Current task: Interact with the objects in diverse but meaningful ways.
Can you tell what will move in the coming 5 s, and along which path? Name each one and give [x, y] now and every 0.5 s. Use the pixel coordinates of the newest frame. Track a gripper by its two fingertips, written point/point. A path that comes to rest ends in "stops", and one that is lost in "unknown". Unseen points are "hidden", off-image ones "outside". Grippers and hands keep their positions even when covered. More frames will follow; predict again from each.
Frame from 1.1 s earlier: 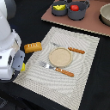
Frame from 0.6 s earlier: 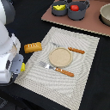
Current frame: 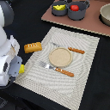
yellow butter box: [14, 70] [14, 70] [10, 65] [16, 50] [25, 33] [37, 22] [47, 18] [54, 17] [59, 17] [64, 22] [66, 28]
gripper: [13, 74]/[16, 64] [13, 73]/[15, 67] [10, 68]/[11, 62] [7, 50]/[7, 45] [23, 31]/[22, 26] [38, 21]/[36, 17] [48, 17]/[45, 14] [56, 16]/[52, 13] [61, 16]/[57, 13] [66, 22]/[63, 18] [71, 29]/[69, 25]

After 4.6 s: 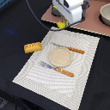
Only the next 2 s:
yellow butter box: [65, 23] [66, 29] [67, 35] [68, 37] [68, 38]
gripper: [67, 23]/[64, 20] [71, 30]/[69, 26] [70, 36]/[69, 32] [69, 38]/[68, 31] [74, 31]/[72, 21]

